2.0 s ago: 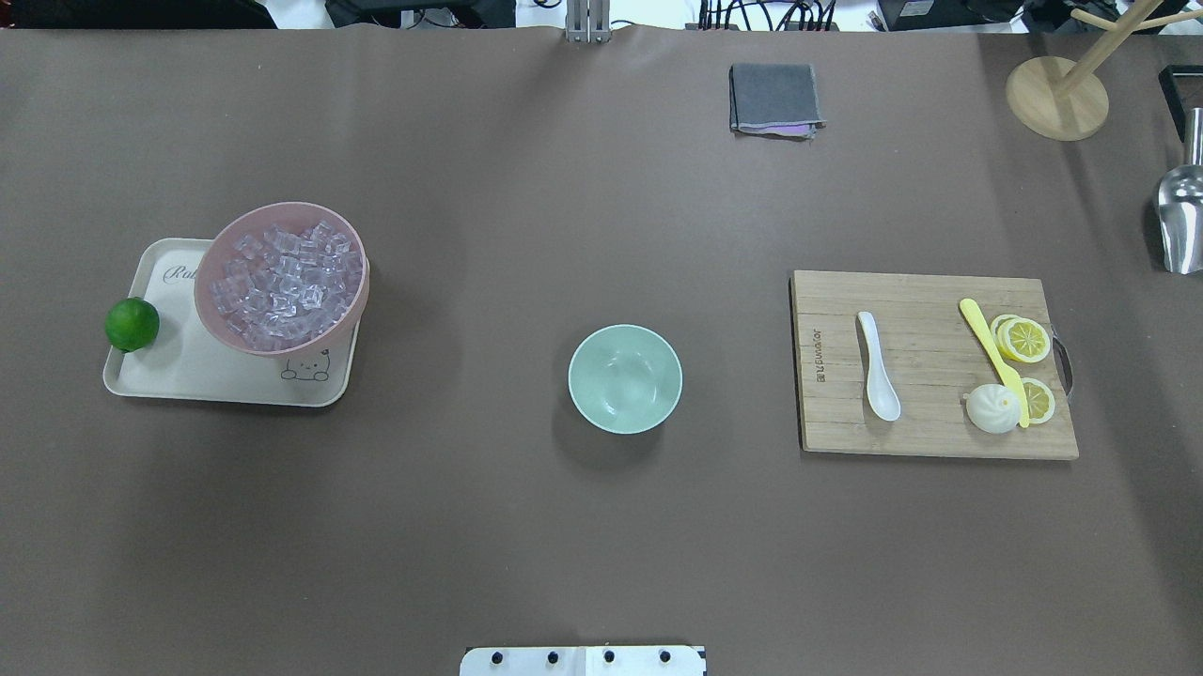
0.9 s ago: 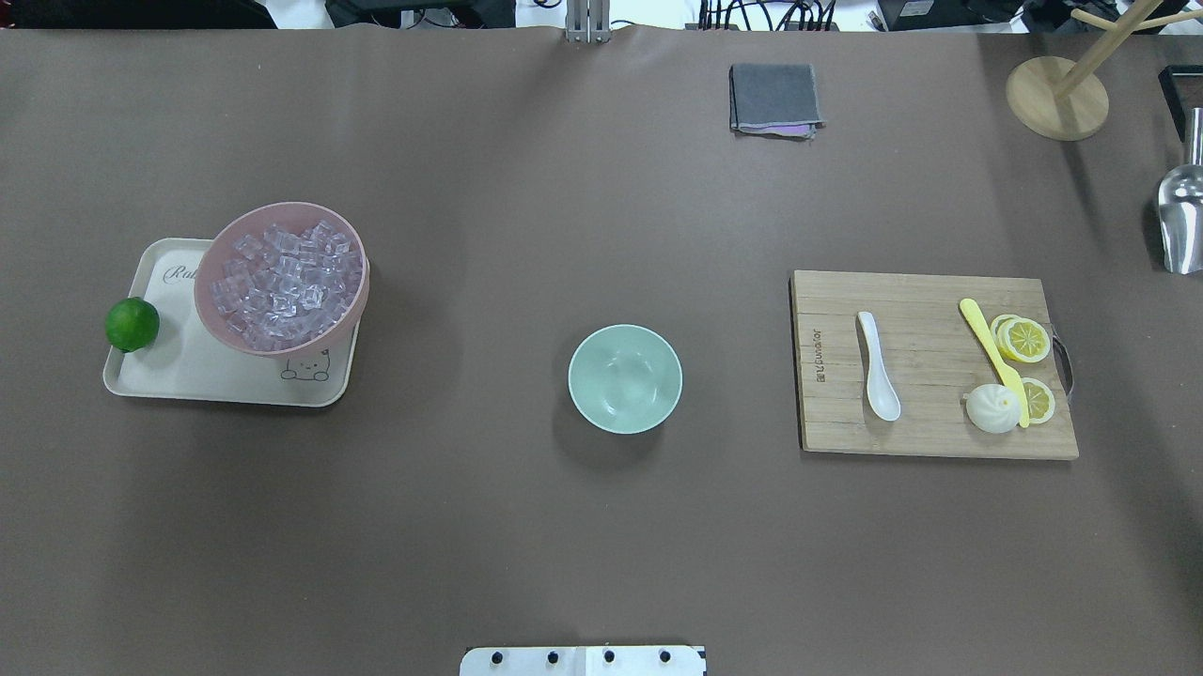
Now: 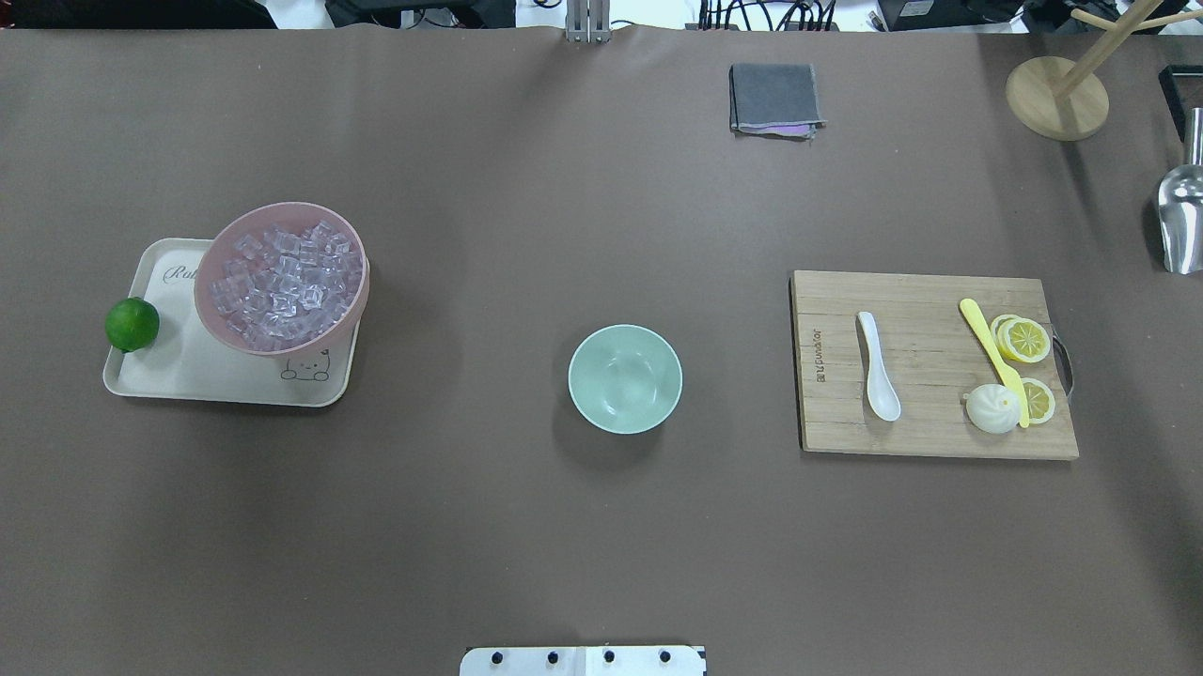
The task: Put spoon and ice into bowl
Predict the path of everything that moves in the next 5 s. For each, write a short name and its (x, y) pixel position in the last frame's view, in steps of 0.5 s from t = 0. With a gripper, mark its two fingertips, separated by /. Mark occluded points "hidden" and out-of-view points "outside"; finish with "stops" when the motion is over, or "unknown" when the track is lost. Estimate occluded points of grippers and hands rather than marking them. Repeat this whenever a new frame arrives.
clear ice cube: (308, 274) (308, 274) (308, 274) (308, 274) hidden hidden hidden (308, 274) (365, 248) (499, 311) (586, 363)
robot's left gripper: outside outside/(33, 151) (152, 211)/(218, 214) (230, 250)/(299, 249) (259, 276)/(324, 278) (273, 283)/(318, 285) (282, 285)/(316, 287) (291, 277)/(313, 279) (352, 249)/(374, 248) (482, 308)/(503, 306) (579, 373)/(600, 371)
robot's right gripper: outside outside (1174, 217)/outside (1066, 232)/(1147, 235) (1052, 238)/(1132, 240) stops

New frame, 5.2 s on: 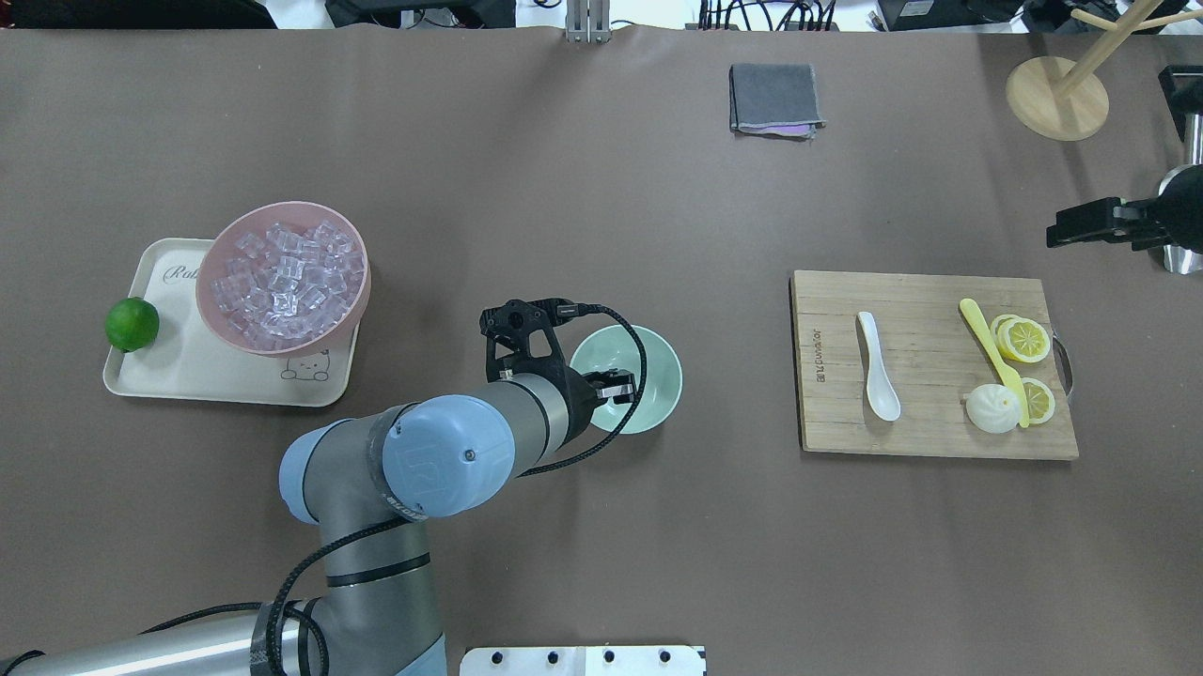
robot's left gripper: (595, 379)/(617, 377) (597, 381)/(619, 379) (585, 376)/(632, 371) (560, 332)/(633, 330) (455, 239)/(529, 236) (213, 174)/(287, 188) outside/(1, 168) outside stops
robot's right gripper: (1052, 238)/(1132, 240) (1051, 237)/(1132, 239) (1050, 237)/(1130, 239) (1042, 234)/(1121, 236) (1007, 235)/(1086, 237) (951, 251)/(1028, 254) (889, 294)/(964, 295) (843, 324)/(913, 323) (844, 333)/(898, 333) (861, 339)/(890, 339) (862, 338)/(873, 338)

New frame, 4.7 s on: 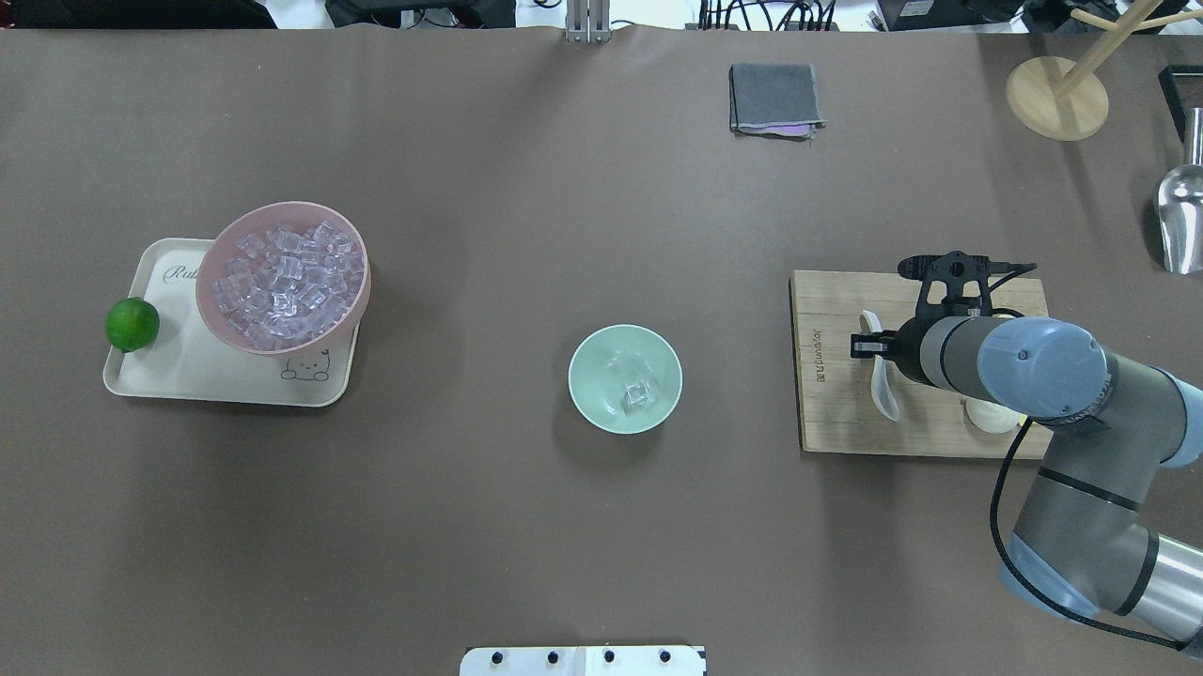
white ceramic spoon: (880, 370) (861, 365) hidden hidden hidden hidden hidden hidden (632, 368) stops
robot's right gripper: (866, 340)/(882, 340) (852, 335)/(864, 335) (794, 319)/(806, 323) (718, 334)/(728, 342) (661, 339)/(670, 348) (656, 320)/(685, 347) (655, 275)/(717, 317) (717, 230)/(791, 257) (860, 202)/(943, 200) (1095, 224)/(1174, 204) outside

